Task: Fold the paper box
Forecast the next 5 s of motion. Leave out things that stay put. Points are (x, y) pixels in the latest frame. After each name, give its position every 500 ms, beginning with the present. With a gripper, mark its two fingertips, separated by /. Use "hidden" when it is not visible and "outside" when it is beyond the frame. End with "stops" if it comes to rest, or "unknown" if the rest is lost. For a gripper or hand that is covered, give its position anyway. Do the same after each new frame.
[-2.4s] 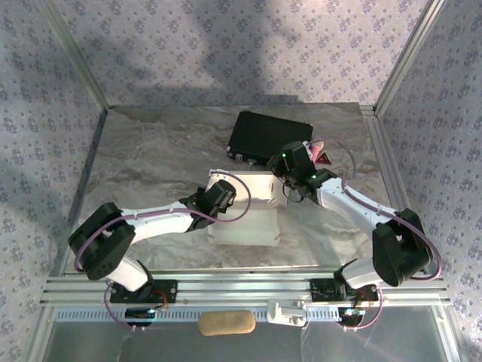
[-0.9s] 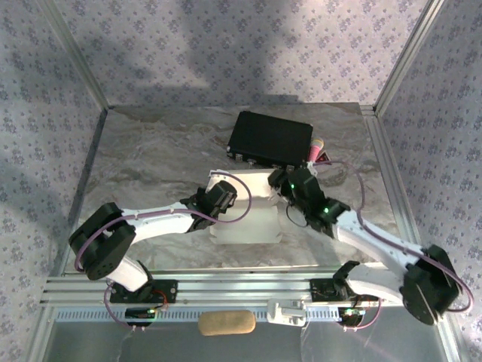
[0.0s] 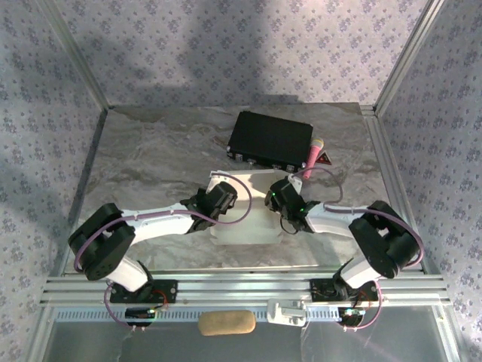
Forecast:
white paper box: (246, 206) (246, 206) (245, 205) (244, 206) (243, 205) (240, 194) (235, 166) (232, 156) (230, 156) stops
robot's left gripper: (216, 190)/(216, 190) (215, 190)/(215, 190) (212, 190)/(212, 190) (212, 189)/(212, 189) (211, 189)/(211, 189) (206, 178)/(206, 178) (199, 135)/(199, 135) (204, 141)/(204, 141) stops
robot's right gripper: (270, 196)/(278, 200) (262, 194)/(269, 196) (257, 197)/(262, 198) (263, 198)/(271, 199) (265, 211)/(271, 212) (275, 190)/(282, 193) (296, 141)/(300, 144) (278, 139)/(282, 139) (269, 141)/(273, 140) (263, 140)/(269, 139) (260, 143)/(266, 140)

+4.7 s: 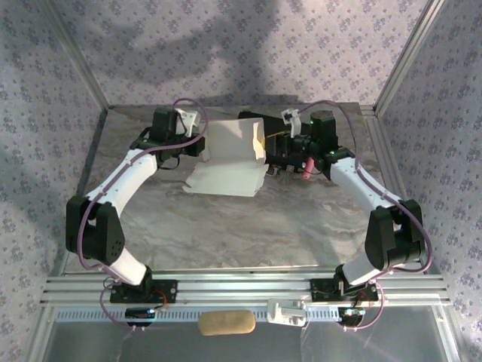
white paper box: (228, 157) (228, 158) (230, 159) (240, 164) (242, 166) (243, 167) (246, 167) (244, 169) (242, 175) (240, 177) (237, 173)
robot's left gripper: (204, 143)/(204, 143) (205, 144)/(205, 144) (201, 146)/(201, 146) (208, 151)/(208, 151) (210, 153)/(210, 153) (212, 155)/(212, 155) (214, 154)/(214, 154) (214, 154)/(214, 154) (218, 160)/(218, 160) (221, 162)/(221, 162) (220, 161)/(222, 161)
robot's right gripper: (261, 142)/(267, 140) (258, 139)/(265, 136) (256, 143)/(260, 142) (264, 146)/(264, 146) (264, 150)/(266, 150) (269, 150)/(269, 150) (271, 149)/(271, 149) (272, 150)/(273, 150) (274, 159)/(274, 159) stops

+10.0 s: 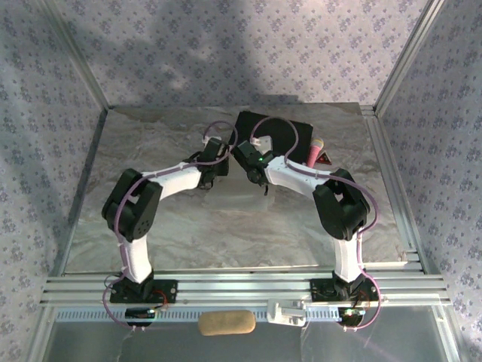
white paper box: (240, 178) (240, 179) (240, 179) (240, 180) (241, 187) (235, 197) (229, 199) (232, 193) (228, 195) (224, 197) (222, 198)
robot's left gripper: (211, 163)/(223, 163) (211, 169)/(222, 168) (219, 168)/(219, 168) (220, 168)/(220, 168) (220, 174)/(220, 174) (218, 175)/(218, 175) (213, 172)/(215, 176) (223, 132)/(235, 139) (187, 172)/(207, 172) (202, 179)/(208, 179) (206, 170)/(206, 170)
robot's right gripper: (272, 163)/(272, 163) (272, 164)/(272, 164) (273, 165)/(273, 165) (276, 168)/(276, 168) (266, 172)/(280, 171) (269, 176)/(282, 174) (274, 192)/(285, 192) stops

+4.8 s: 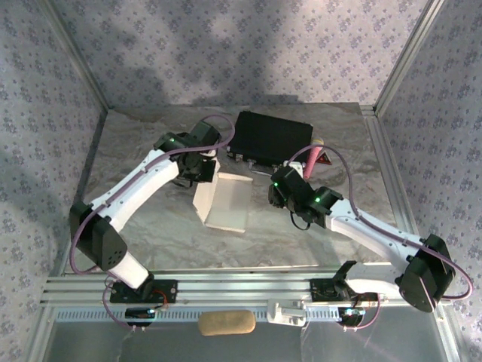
white paper box: (222, 198) (222, 199) (223, 199) (225, 195) (224, 194) (224, 194) (224, 193) (223, 192) (222, 189) (219, 183) (217, 181)
robot's left gripper: (202, 176)/(202, 176) (219, 175)/(219, 175) (224, 175)/(225, 180) (202, 158)/(213, 170) (172, 184)/(185, 188) (180, 185)/(191, 187) (186, 186)/(190, 187) (188, 184)/(189, 184) (190, 180)/(190, 180) (191, 170)/(191, 170) (191, 169)/(191, 169)
robot's right gripper: (274, 191)/(284, 192) (277, 190)/(287, 191) (280, 193)/(290, 194) (273, 187)/(285, 186) (256, 173)/(268, 168) (249, 171)/(258, 166) (249, 172)/(255, 169) (248, 173)/(252, 170) (249, 173)/(249, 173) (248, 165)/(248, 165) (246, 171)/(246, 171)

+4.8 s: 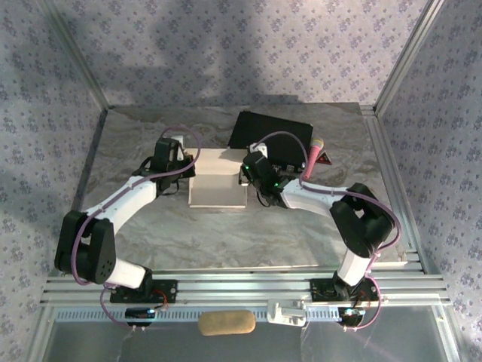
white paper box: (217, 178) (216, 186) (215, 194) (217, 194) (218, 193) (218, 190) (216, 179) stops
robot's left gripper: (191, 164)/(191, 164) (190, 175)/(190, 175) (188, 183)/(188, 183) (193, 198)/(193, 198) (191, 204)/(191, 204) (189, 207)/(196, 205) (185, 211)/(195, 209) (170, 170)/(185, 167) (179, 170)/(191, 170) (187, 168)/(189, 168) (191, 171)/(191, 171)
robot's right gripper: (246, 167)/(246, 166) (244, 175)/(245, 175) (243, 182)/(243, 182) (244, 189)/(244, 189) (239, 196)/(249, 194) (241, 201)/(253, 199) (247, 186)/(259, 186) (258, 152)/(271, 152) (244, 157)/(254, 154) (243, 159)/(246, 158) (243, 163)/(244, 163)

